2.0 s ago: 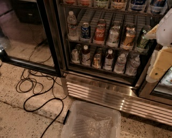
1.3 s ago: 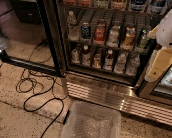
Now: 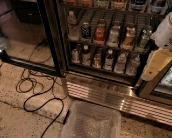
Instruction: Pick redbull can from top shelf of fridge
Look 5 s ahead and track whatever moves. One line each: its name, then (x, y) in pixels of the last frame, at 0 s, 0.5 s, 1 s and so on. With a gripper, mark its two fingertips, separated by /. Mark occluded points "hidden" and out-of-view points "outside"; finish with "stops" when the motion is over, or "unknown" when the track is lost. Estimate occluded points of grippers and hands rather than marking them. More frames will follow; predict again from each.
robot gripper with yellow fingers: (144, 79)/(151, 37) (138, 74)/(149, 53) (133, 68)/(145, 57) (129, 61)/(139, 54) (127, 55)/(136, 50) (124, 50)/(133, 45) (122, 44)/(131, 40) (123, 38)/(133, 36) (125, 32)/(134, 31) (126, 26)/(137, 26) (127, 21)/(141, 22)

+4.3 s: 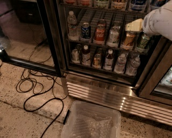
robot gripper with yellow fingers: (126, 28)/(136, 27) (127, 23)/(140, 23) (128, 17)/(144, 19) (130, 13)/(148, 15) (132, 11)/(153, 14) (134, 9)/(158, 13) (136, 7)/(162, 11) (138, 6)/(164, 10) (141, 5)/(166, 9) (144, 4)/(168, 8) (145, 3)/(169, 7)

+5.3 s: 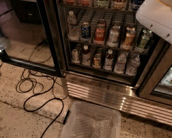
robot gripper with yellow fingers: (146, 3)/(170, 7) (147, 2)/(170, 6) (148, 1)/(169, 5) (150, 1)/(167, 4) (151, 1)/(166, 4) (152, 0)/(166, 3) (153, 0)/(167, 2) outside outside outside outside

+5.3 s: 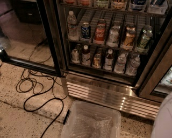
blue and silver Red Bull can: (158, 1) (158, 1) (158, 1) (158, 3) (160, 4) (160, 10) (158, 22) (156, 26) (151, 36) (148, 45) (144, 55)
robot gripper with yellow fingers: outside outside outside outside outside (151, 7)/(169, 13) (149, 19)/(166, 25) (147, 23)/(163, 30) (143, 32)/(159, 39) (139, 41)/(156, 49) (134, 53)/(151, 60)

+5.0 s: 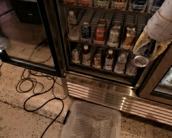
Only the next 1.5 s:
blue and silver Red Bull can: (144, 55) (136, 66) (129, 77) (124, 85)
robot gripper with yellow fingers: (134, 53)/(151, 60) (128, 63)/(145, 70) (122, 73)/(139, 81) (118, 80)/(135, 88)

